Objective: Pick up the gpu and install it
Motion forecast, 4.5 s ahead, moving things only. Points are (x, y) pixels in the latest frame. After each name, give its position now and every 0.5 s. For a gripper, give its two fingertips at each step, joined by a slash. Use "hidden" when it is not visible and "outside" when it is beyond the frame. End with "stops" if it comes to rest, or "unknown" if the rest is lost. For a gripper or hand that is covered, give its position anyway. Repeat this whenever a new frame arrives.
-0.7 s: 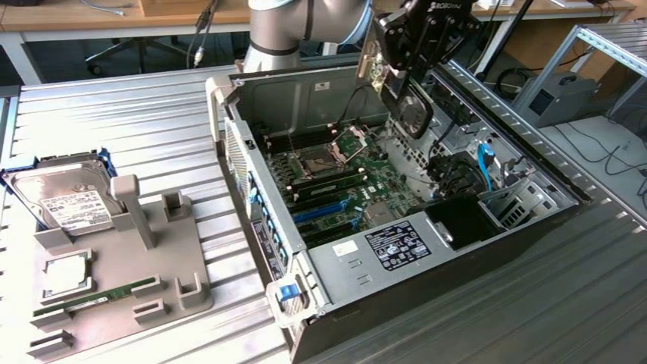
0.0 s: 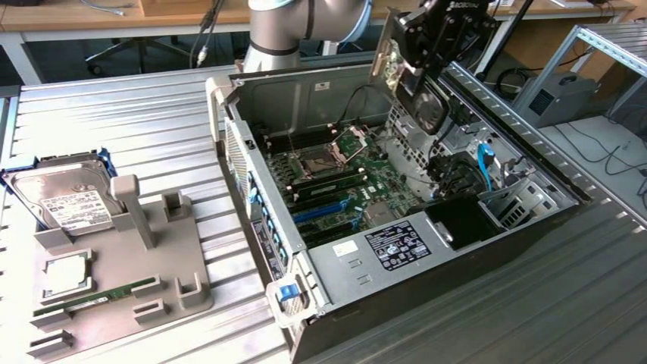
graphics card: (414, 87) (424, 86) (431, 85) stops
black robot gripper: (410, 90)/(418, 85) (419, 89)/(426, 84) (426, 88)/(433, 83) stops

